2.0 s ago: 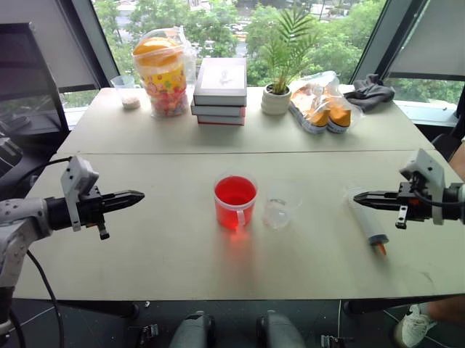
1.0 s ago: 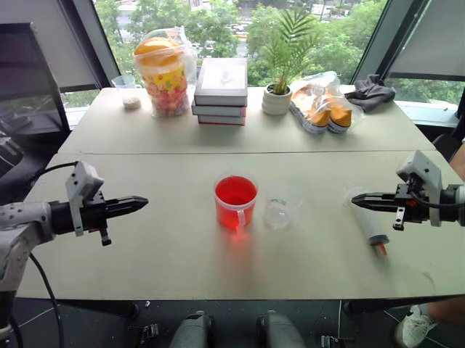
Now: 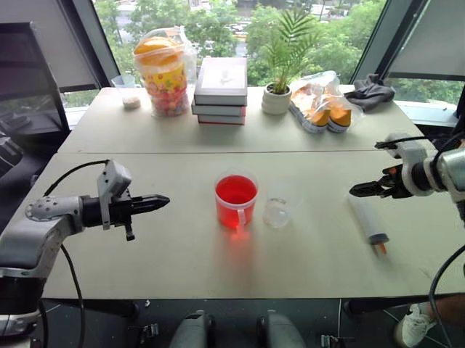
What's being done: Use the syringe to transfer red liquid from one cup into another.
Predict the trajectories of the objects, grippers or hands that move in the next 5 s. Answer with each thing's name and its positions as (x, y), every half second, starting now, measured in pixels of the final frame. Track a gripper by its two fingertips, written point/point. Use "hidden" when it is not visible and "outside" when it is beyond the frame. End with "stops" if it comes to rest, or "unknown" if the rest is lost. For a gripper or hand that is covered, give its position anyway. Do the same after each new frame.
large clear plastic syringe: (366, 218) (366, 218) (370, 214) (321, 160) (263, 107) (233, 154) (233, 159) (233, 159) (235, 156) (237, 152) (236, 147)
left gripper: (170, 200)/(169, 198) (173, 204)/(171, 202) (173, 204)/(171, 202) (181, 183)/(175, 170) (190, 165)/(180, 138) (214, 144)/(206, 115) (232, 136)/(225, 108) (238, 128)/(237, 124) (240, 119)/(238, 116) (241, 111)/(240, 108) (236, 111)/(233, 101)
right gripper: (349, 191)/(355, 186) (344, 210)/(350, 202) (349, 206)/(357, 191) (301, 158)/(316, 144) (244, 110)/(265, 94) (218, 154)/(234, 139) (218, 159)/(233, 145) (219, 160)/(234, 146) (221, 158)/(236, 145) (222, 157)/(238, 143) (222, 153)/(237, 140)

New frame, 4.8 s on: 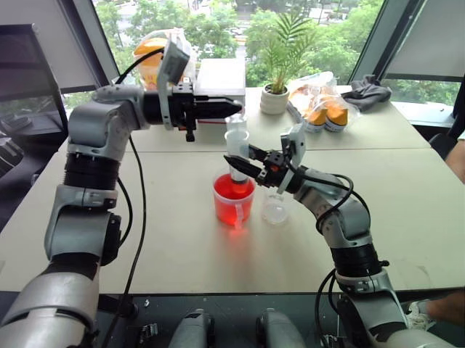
large clear plastic syringe: (238, 151) (234, 142) (253, 120) (286, 116) (288, 149) (288, 151) (285, 155) (283, 159) (287, 154) (290, 150) (307, 122)
left gripper: (242, 108)/(240, 104) (228, 115)/(223, 96) (221, 121)/(212, 94) (242, 117)/(232, 90) (292, 100)/(280, 77) (301, 99)/(297, 92) (297, 110)/(295, 107) (294, 120)/(292, 117) (296, 125)/(290, 113) (237, 160)/(233, 136) (214, 176)/(210, 146)
right gripper: (223, 157)/(238, 144) (219, 148)/(236, 134) (236, 129)/(255, 114) (267, 124)/(286, 109) (271, 151)/(288, 138) (271, 153)/(288, 140) (269, 158)/(285, 145) (267, 159)/(283, 146) (270, 152)/(288, 138) (273, 148)/(292, 135) (289, 117)/(310, 102)

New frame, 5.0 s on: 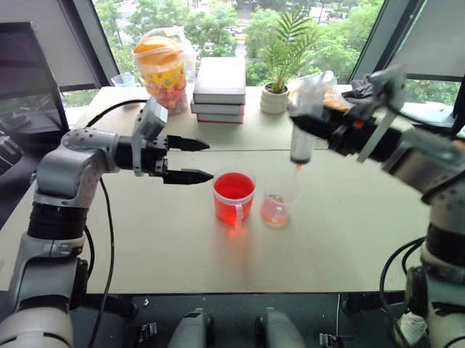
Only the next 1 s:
large clear plastic syringe: (307, 122) (343, 189) (343, 196)
left gripper: (214, 176)/(210, 146) (215, 179)/(209, 149) (213, 186)/(204, 156)
right gripper: (289, 117)/(310, 102) (325, 182)/(339, 169) (328, 176)/(336, 168)

